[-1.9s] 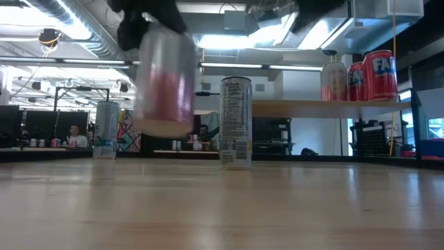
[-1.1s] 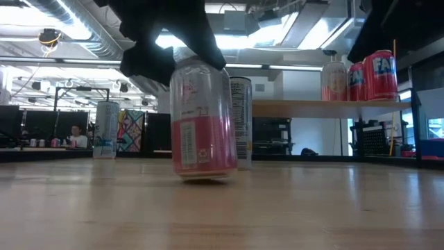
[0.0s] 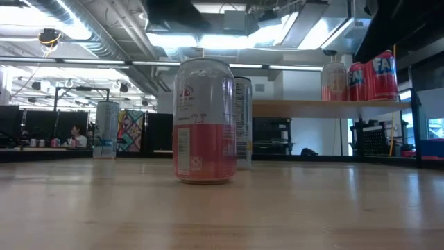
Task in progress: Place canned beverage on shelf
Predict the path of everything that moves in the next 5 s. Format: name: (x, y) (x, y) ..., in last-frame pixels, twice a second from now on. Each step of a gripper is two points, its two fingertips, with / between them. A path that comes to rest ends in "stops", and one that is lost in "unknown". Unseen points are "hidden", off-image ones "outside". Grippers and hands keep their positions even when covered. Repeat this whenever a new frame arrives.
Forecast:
pink and white Spindrift can: (205, 121) (205, 121) (205, 121) (207, 121) (210, 121) (215, 121) (218, 121) (217, 120) (215, 119) (219, 117) (219, 117)
robot's left gripper: (207, 29)/outside (126, 74)/(117, 52) (155, 108)/(151, 86) (170, 133)/(169, 113) (169, 111)/(143, 69) (178, 128)/(180, 110) (197, 132)/(202, 110) (178, 131)/(160, 94) (196, 127)/(199, 101) (179, 138)/(167, 102) (159, 116)/(142, 76)
robot's right gripper: (391, 28)/(360, 63) (294, 57)/(303, 85) (234, 101)/(259, 121) (226, 104)/(253, 122) (252, 123)/(274, 129) (229, 98)/(254, 119) (232, 106)/(257, 121) (274, 137)/(289, 139) (235, 107)/(261, 123) (289, 134)/(301, 136) (237, 6)/(256, 52)

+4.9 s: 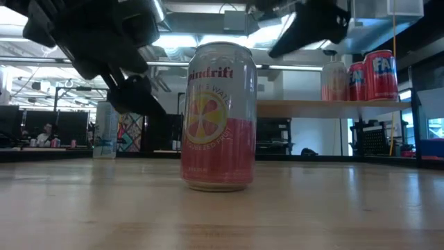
pink and white Spindrift can: (219, 117) (219, 117) (215, 117) (254, 72) (293, 28) (345, 7) (343, 51) (341, 95) (341, 114) (342, 125) (343, 128)
robot's left gripper: (162, 116)/(144, 74) (160, 116)/(144, 78) (163, 113)/(147, 73) (158, 110)/(138, 62) (151, 111)/(130, 56) (175, 96)/(177, 34) (215, 48)/outside (231, 15)/outside stops
robot's right gripper: (253, 12)/(268, 56) (202, 40)/(231, 75) (195, 68)/(226, 96) (211, 49)/(231, 73) outside/(292, 10) outside outside/(344, 1) (336, 59)/(328, 77) (337, 92)/(322, 103) (349, 97)/(326, 111) (341, 47)/(319, 72)

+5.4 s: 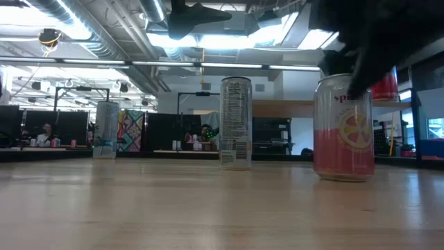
pink and white Spindrift can: (343, 128) (341, 77) (340, 44) (342, 46) (345, 60) (347, 68) (347, 72) (346, 74) (346, 76) (348, 76) (352, 76)
robot's left gripper: (231, 16)/outside (231, 16)/outside (231, 17)/outside (232, 19)/outside (232, 18)/outside (232, 19)/outside (232, 18)/outside (236, 10)/outside stops
robot's right gripper: (349, 102)/(325, 112) (342, 80)/(325, 91) (339, 23)/(333, 35) (348, 38)/(344, 45) (347, 53)/(344, 58) (347, 60)/(346, 64) (345, 63)/(343, 68) (345, 66)/(343, 70) (346, 65)/(343, 71) (347, 67)/(345, 71) (344, 51)/(343, 56)

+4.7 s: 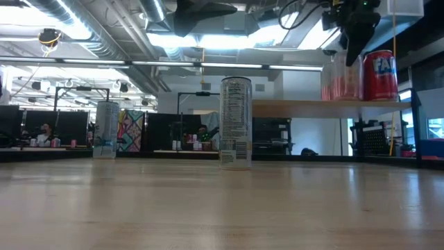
robot's left gripper: (236, 9)/outside (236, 9)/outside (237, 11)/outside (237, 15)/outside (238, 13)/outside (236, 14)/outside (182, 55)/(190, 23) (185, 78)/(184, 67) (184, 115)/(188, 105) (205, 111)/(210, 103) (208, 122)/(210, 105)
robot's right gripper: (349, 66)/(347, 70) (343, 48)/(342, 52) (326, 47)/(331, 48) (320, 70)/(325, 66) (323, 71)/(329, 66) (312, 36)/(317, 46) outside/(292, 10) (302, 41)/(305, 67) (290, 84)/(301, 101) (267, 113)/(285, 121) (257, 120)/(279, 124)

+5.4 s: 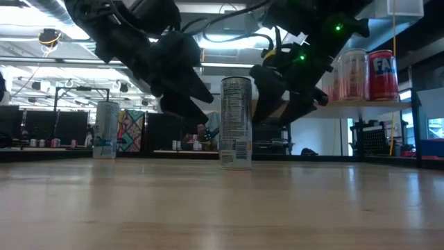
slim white Celsius can: (236, 123) (230, 123) (225, 123) (223, 123) (222, 122) (218, 122) (217, 122) (215, 121) (207, 117) stops
robot's left gripper: (207, 121)/(211, 102) (209, 121)/(214, 106) (202, 126)/(210, 111) (198, 120)/(204, 103) (200, 118)/(209, 105) (193, 122)/(205, 112) (178, 122)/(187, 110) (188, 121)/(199, 108) (182, 124)/(193, 115) (181, 126)/(190, 116) (184, 125)/(183, 111)
robot's right gripper: (255, 124)/(278, 127) (244, 115)/(267, 121) (241, 115)/(263, 123) (254, 122)/(273, 126) (233, 113)/(255, 121) (231, 109)/(251, 120) (251, 118)/(268, 121) (225, 102)/(247, 111) (226, 98)/(247, 111) (232, 105)/(251, 118) (222, 97)/(239, 116)

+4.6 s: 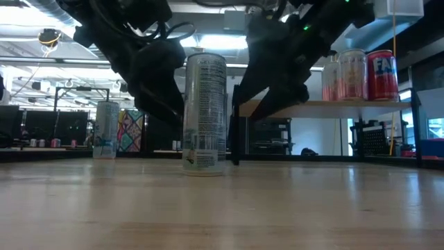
slim white Celsius can: (205, 115) (209, 115) (213, 115) (214, 115) (216, 112) (213, 109) (211, 113) (213, 114) stops
robot's left gripper: (180, 128)/(187, 116) (186, 123)/(186, 108) (186, 107)/(177, 75) (194, 115)/(192, 93) (198, 99)/(188, 61) (190, 106)/(176, 68) (191, 107)/(178, 69) (191, 107)/(179, 70) (184, 101)/(172, 63) (167, 94)/(155, 59) (166, 96)/(156, 61)
robot's right gripper: (234, 105)/(252, 120) (214, 97)/(231, 115) (242, 119)/(255, 124) (234, 108)/(250, 116) (238, 123)/(254, 127) (227, 104)/(244, 110) (230, 107)/(246, 113) (234, 113)/(249, 117) (242, 91)/(253, 104) (217, 24)/(227, 56) (199, 60)/(215, 80)

